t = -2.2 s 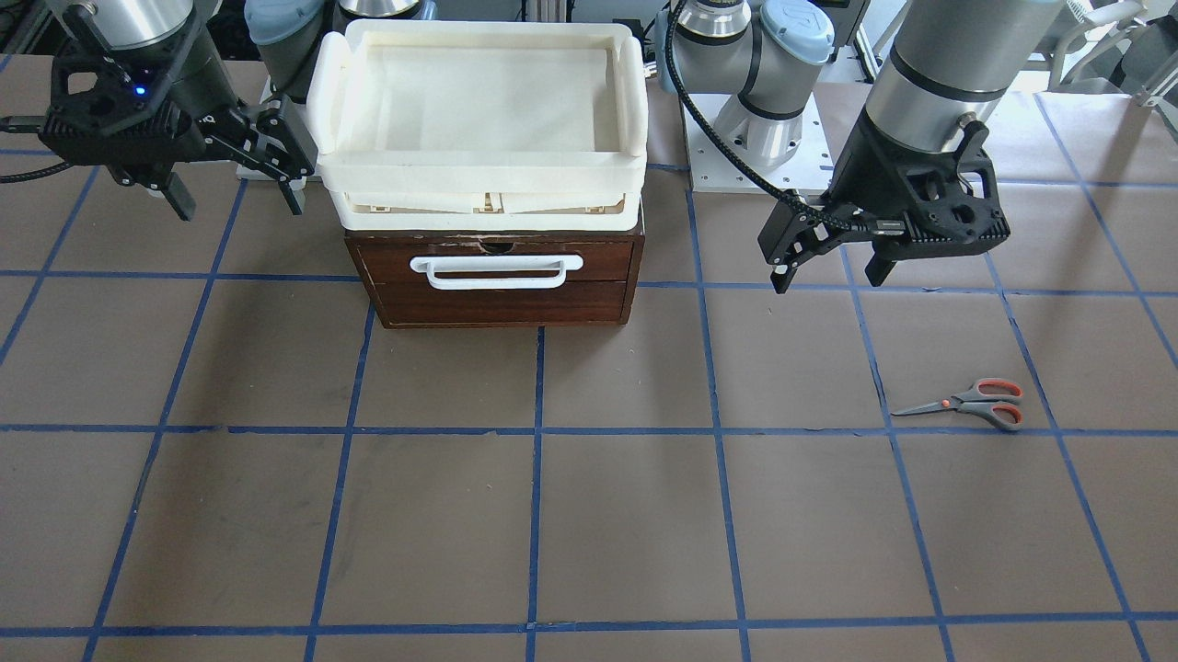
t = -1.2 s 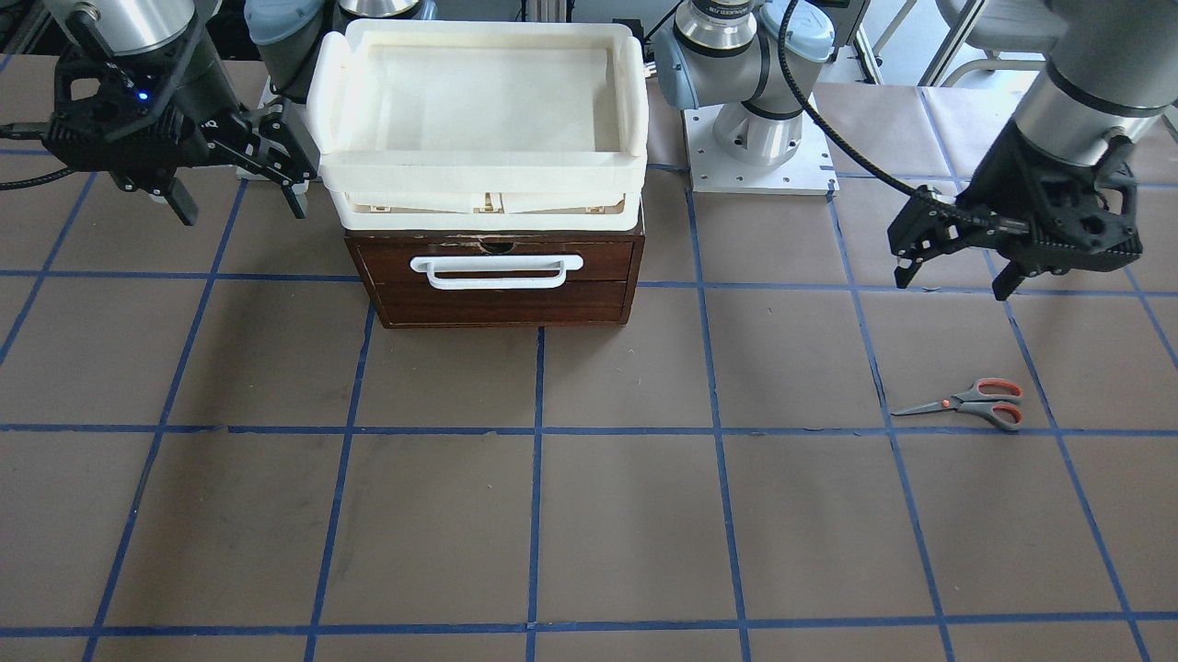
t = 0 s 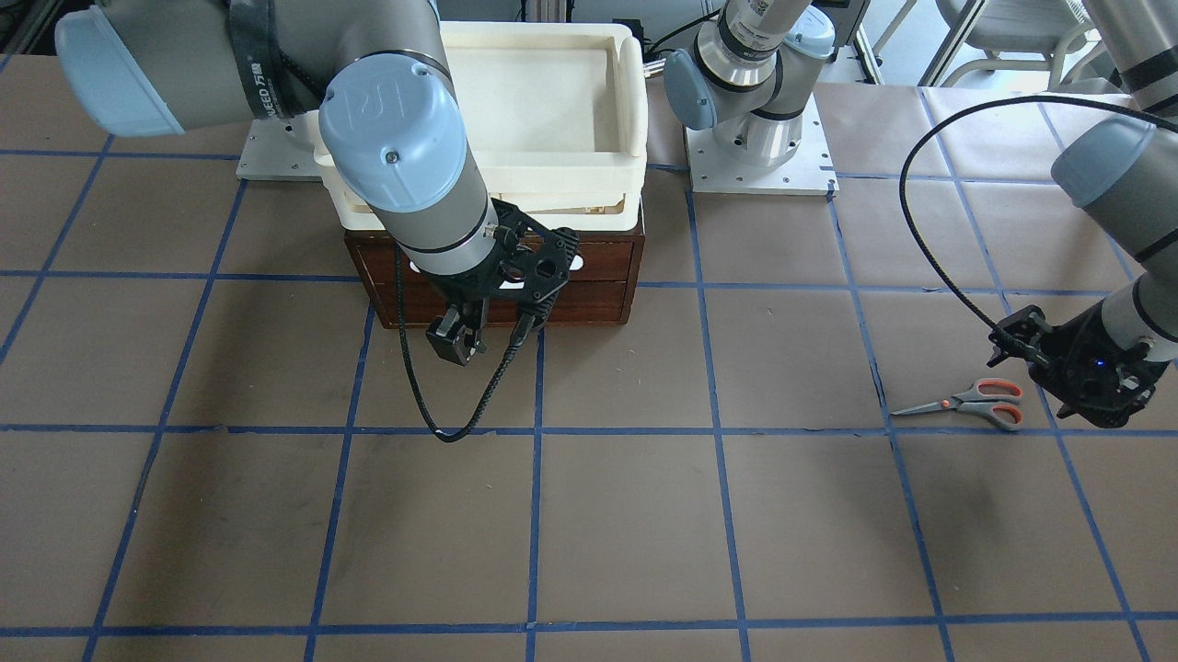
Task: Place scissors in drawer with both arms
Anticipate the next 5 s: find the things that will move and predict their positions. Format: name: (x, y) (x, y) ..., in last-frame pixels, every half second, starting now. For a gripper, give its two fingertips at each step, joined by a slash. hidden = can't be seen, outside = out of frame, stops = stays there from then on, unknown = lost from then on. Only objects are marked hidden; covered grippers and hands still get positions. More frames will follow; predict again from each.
scissors with orange-grey handles: (972, 405) (972, 405) (972, 405) (972, 405) (972, 405) (972, 405) (973, 409) (975, 414) (993, 414) (1012, 415) (1031, 416)
wooden drawer with white handle: (495, 219) (495, 219) (495, 219) (495, 219) (495, 219) (495, 219) (495, 219) (495, 220) (496, 242) (496, 265) (497, 287)
robot's left gripper: (1053, 412)/(989, 365) (1032, 448)/(984, 393) (1009, 445)/(971, 388) (990, 445)/(956, 388) (980, 441)/(946, 386) (979, 441)/(945, 386) (978, 438)/(947, 388) (965, 425)/(953, 406) (973, 427)/(960, 408) (1004, 436)/(990, 416) (1024, 431)/(1009, 409)
robot's right gripper: (511, 270)/(478, 342) (484, 263)/(484, 339) (483, 264)/(489, 329) (485, 268)/(489, 321) (489, 267)/(493, 318) (491, 269)/(495, 320) (491, 274)/(495, 325) (490, 280)/(493, 319) (491, 295)/(493, 312) (493, 330)/(495, 345) (493, 368)/(494, 384)

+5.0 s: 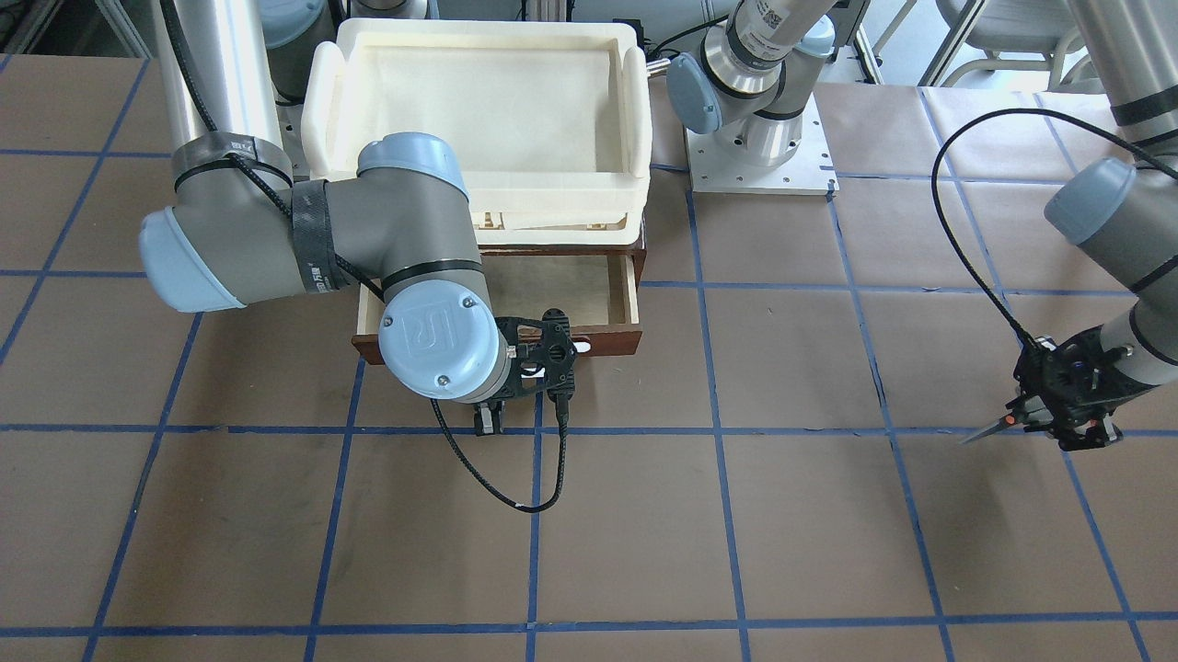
scissors with orange-grey handles: (1031, 416) (1024, 405) (1018, 394) (998, 386) (936, 384) (871, 381) (768, 352) (665, 322) (581, 304) (561, 324) (541, 344)
wooden drawer with white handle: (497, 287) (498, 304) (500, 321) (501, 334) stops
robot's left gripper: (1024, 431)/(1009, 409) (1040, 421)/(1025, 398) (1032, 408)/(1016, 383) (999, 403)/(985, 378) (937, 402)/(924, 376) (864, 396)/(853, 370) (753, 381)/(741, 355) (637, 341)/(628, 317) (560, 316)/(553, 293) (535, 334)/(529, 311) (525, 338)/(518, 309)
robot's right gripper: (493, 368)/(494, 384) (493, 400)/(494, 416) (498, 420)/(499, 439) (499, 430)/(500, 452) (498, 427)/(499, 461) (478, 378)/(451, 458) (379, 260)/(309, 325) (331, 153)/(237, 180) (320, 118)/(219, 126) (317, 129)/(212, 136) (318, 147)/(213, 154)

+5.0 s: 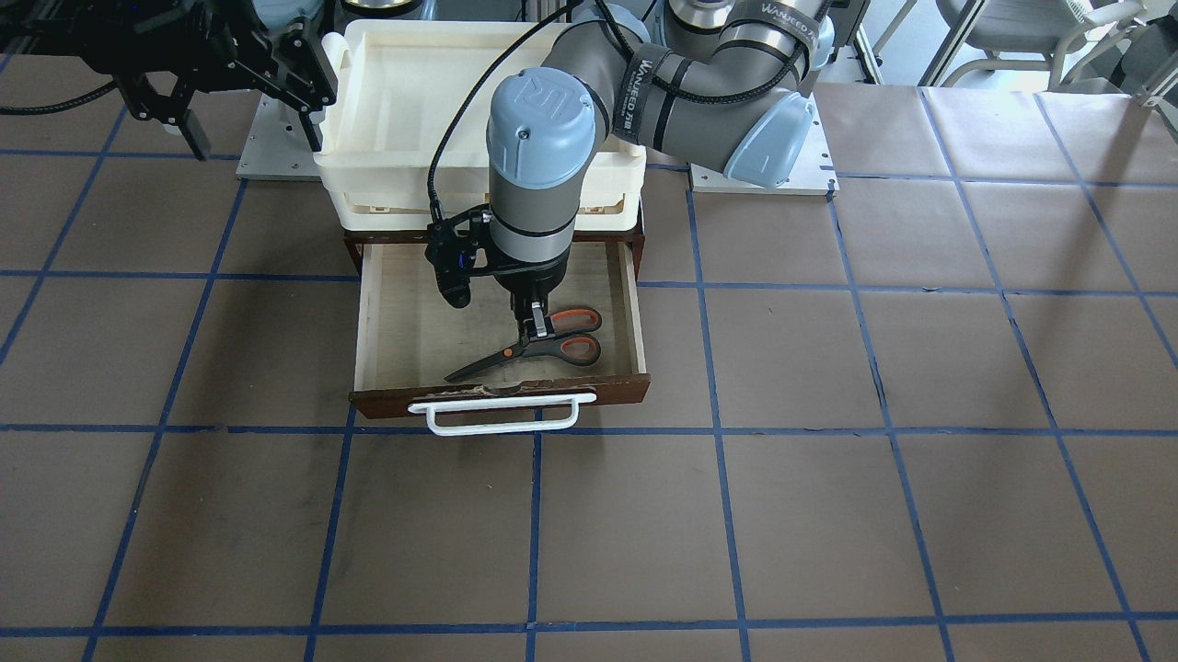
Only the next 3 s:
robot's left gripper: (525, 338)/(518, 309) (546, 343)/(527, 286) (703, 328)/(654, 269) (794, 306)/(717, 263) (836, 278)/(745, 256) (881, 256)/(790, 245) (882, 253)/(792, 243)

